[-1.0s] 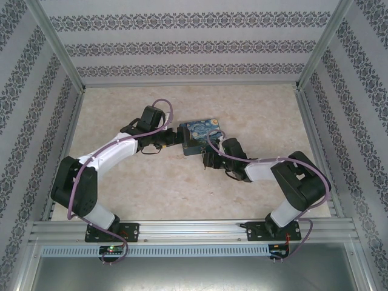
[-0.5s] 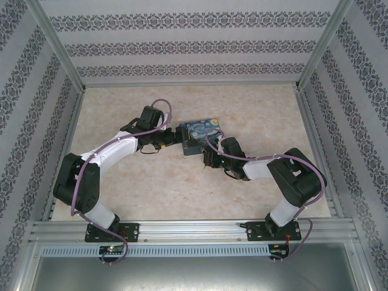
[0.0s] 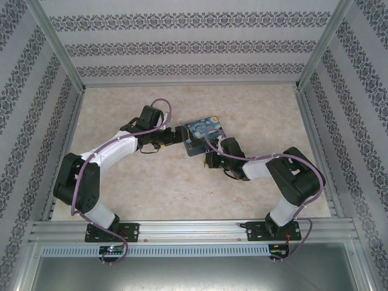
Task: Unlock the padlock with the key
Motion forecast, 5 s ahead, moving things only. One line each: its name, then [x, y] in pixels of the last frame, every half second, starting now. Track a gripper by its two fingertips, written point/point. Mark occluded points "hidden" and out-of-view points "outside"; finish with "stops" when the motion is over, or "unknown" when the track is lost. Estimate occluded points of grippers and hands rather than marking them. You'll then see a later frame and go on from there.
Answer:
small padlock: [206, 157] [209, 156] [211, 156] [212, 156] [212, 154] [213, 152] [215, 147] [216, 145] [221, 139] [216, 147] [197, 164]
small metal key: [205, 164] [206, 164] [207, 164] [207, 163] [208, 162] [209, 161] [211, 156] [213, 153] [218, 147] [214, 155] [196, 173]
robot's left gripper: [170, 142]/[187, 138] [172, 142]/[191, 142] [171, 143]/[191, 145] [173, 142]/[193, 145] [175, 142]/[195, 145] [176, 142]/[196, 144] [178, 142]/[197, 145] [179, 142]/[199, 145] [180, 142]/[199, 145] [178, 142]/[198, 146] [176, 137]/[197, 140]
robot's right gripper: [206, 157]/[208, 157] [209, 158]/[210, 159] [211, 158]/[212, 158] [212, 158]/[213, 158] [212, 155]/[213, 156] [214, 153]/[214, 154] [215, 148]/[215, 149] [216, 145]/[217, 146] [220, 140]/[221, 141] [223, 151]/[223, 151] [191, 173]/[192, 173]

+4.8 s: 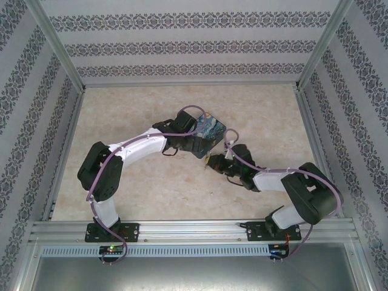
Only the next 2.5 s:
small padlock: [207, 158] [182, 173] stops
small metal key: [206, 166] [182, 183] stops
robot's left gripper: [177, 143]/[197, 146] [168, 130]/[189, 132] [155, 128]/[177, 128] [121, 120]/[145, 118] [104, 142]/[126, 140] [113, 140]/[133, 139]
robot's right gripper: [207, 161]/[208, 161] [182, 175]/[185, 176] [202, 158]/[211, 163] [253, 129]/[270, 139] [265, 131]/[286, 140] [255, 138]/[276, 141]

